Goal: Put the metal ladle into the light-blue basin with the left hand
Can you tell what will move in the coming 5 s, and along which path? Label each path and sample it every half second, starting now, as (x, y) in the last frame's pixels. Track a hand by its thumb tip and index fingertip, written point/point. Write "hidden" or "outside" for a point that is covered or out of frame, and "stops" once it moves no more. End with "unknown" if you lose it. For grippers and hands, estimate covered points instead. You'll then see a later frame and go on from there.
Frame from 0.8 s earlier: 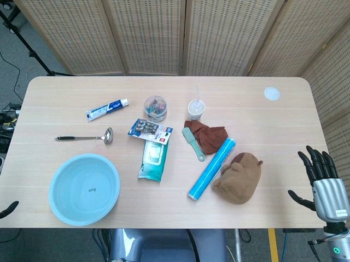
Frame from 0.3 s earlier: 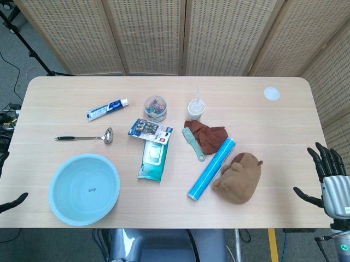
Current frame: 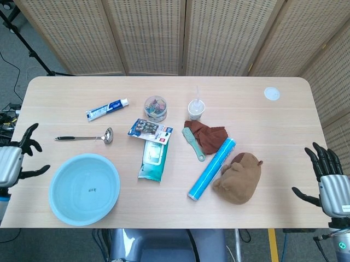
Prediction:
metal ladle: (85, 138) (85, 138) (85, 138) (85, 138) (85, 138) (85, 133) (84, 125) (77, 134) (67, 160) (70, 177) (77, 184)
left hand: (50, 166)/(38, 124) (63, 145)/(62, 114) (64, 144)/(64, 123) (69, 145)/(68, 131) (71, 144)/(71, 136) (69, 137)/(70, 132) (67, 126)/(68, 121) (59, 131)/(59, 126) (47, 153)/(48, 148) (50, 167)/(53, 162) (58, 172)/(63, 166)

